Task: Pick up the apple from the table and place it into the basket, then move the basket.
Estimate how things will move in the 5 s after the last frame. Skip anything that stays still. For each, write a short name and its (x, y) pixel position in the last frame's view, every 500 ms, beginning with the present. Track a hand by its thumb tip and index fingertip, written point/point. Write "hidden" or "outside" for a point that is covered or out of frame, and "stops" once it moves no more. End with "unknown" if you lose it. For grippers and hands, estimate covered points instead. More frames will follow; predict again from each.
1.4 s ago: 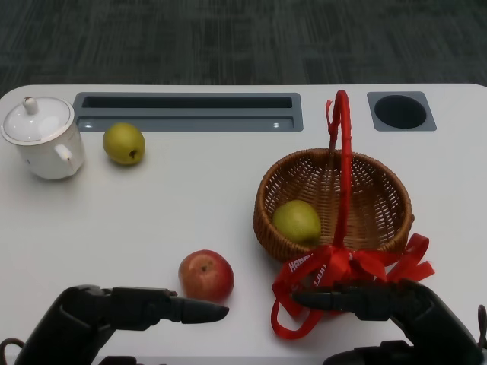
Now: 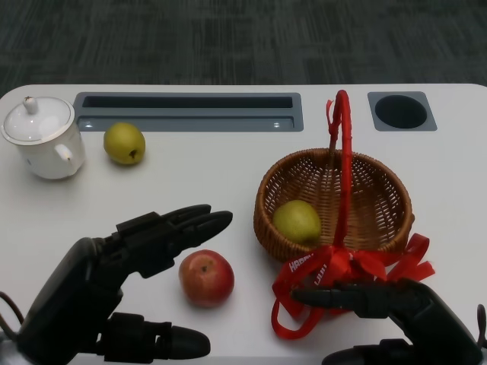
red apple: (206, 278) (206, 278) (206, 278) (206, 278) (203, 269) (200, 259) (213, 236) (248, 199) (272, 189) (287, 183) (310, 190)
left robot hand: (207, 345)/(231, 217) (211, 336)/(232, 222) (216, 327)/(234, 226) (220, 319)/(236, 231) (219, 305)/(232, 228) (217, 293)/(230, 224) (231, 277)/(249, 203) (264, 245)/(288, 170) (285, 232)/(312, 162) (298, 223)/(326, 156) (305, 216)/(321, 124)

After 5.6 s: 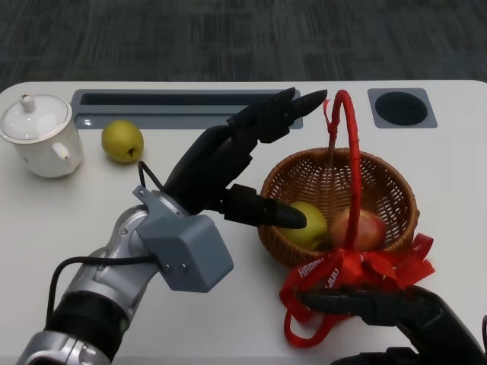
red apple: (358, 230) (354, 216) (356, 216) (358, 217) (358, 217) (356, 217) (353, 217) (344, 213) (337, 206) (343, 208) (335, 242)
wicker basket with red ribbon: (339, 208) (339, 208) (339, 208) (339, 208) (339, 208) (337, 208) (335, 206) (330, 205) (324, 198) (321, 187) (317, 222)
green pear: (304, 225) (304, 225) (304, 225) (302, 225) (302, 225) (302, 225) (301, 224) (296, 222) (291, 211) (294, 188) (296, 215)
left robot hand: (305, 221)/(326, 93) (267, 243)/(284, 119) (236, 282)/(251, 162) (221, 305)/(237, 189) (219, 310)/(236, 194) (218, 314)/(237, 198) (216, 318)/(237, 202) (216, 321)/(236, 204) (216, 322)/(236, 205) (217, 321)/(235, 205) (215, 318)/(232, 204)
right robot hand: (330, 363)/(298, 297) (368, 343)/(342, 269) (420, 334)/(392, 262) (449, 306)/(415, 239) (433, 264)/(392, 207) (416, 260)/(372, 210) (401, 267)/(356, 224) (387, 270)/(343, 226) (374, 266)/(333, 218) (369, 261)/(331, 219) (372, 301)/(332, 271)

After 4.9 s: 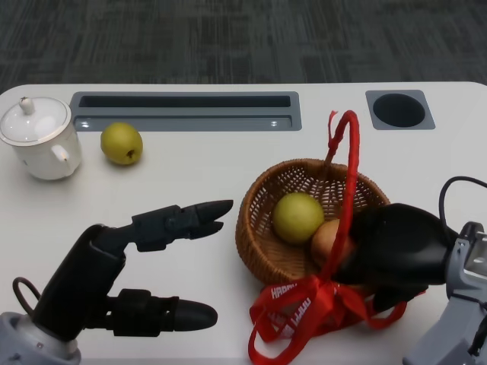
red apple: (337, 246) (328, 225) (346, 181) (373, 153) (398, 135) (406, 127) (397, 140) (393, 151) (393, 156) stops
wicker basket with red ribbon: (319, 226) (308, 208) (326, 168) (357, 138) (386, 116) (396, 107) (391, 122) (387, 131) stops
green pear: (298, 218) (288, 202) (308, 166) (346, 139) (379, 113) (388, 102) (383, 116) (380, 126) (379, 131) stops
left robot hand: (215, 317)/(232, 203) (215, 320)/(230, 206) (213, 326)/(226, 212) (206, 338)/(218, 223) (196, 356)/(203, 243) (189, 363)/(195, 256) (190, 363)/(199, 262) (196, 363)/(205, 260) (202, 360)/(209, 251) (204, 354)/(212, 245) (205, 346)/(214, 240)
right robot hand: (374, 306)/(333, 277) (364, 280)/(326, 247) (368, 233)/(337, 197) (389, 195)/(364, 161) (411, 169)/(388, 134) (417, 159)/(395, 121) (410, 165)/(380, 106) (399, 167)/(372, 94) (387, 165)/(371, 87) (417, 164)/(387, 88) (422, 200)/(392, 116)

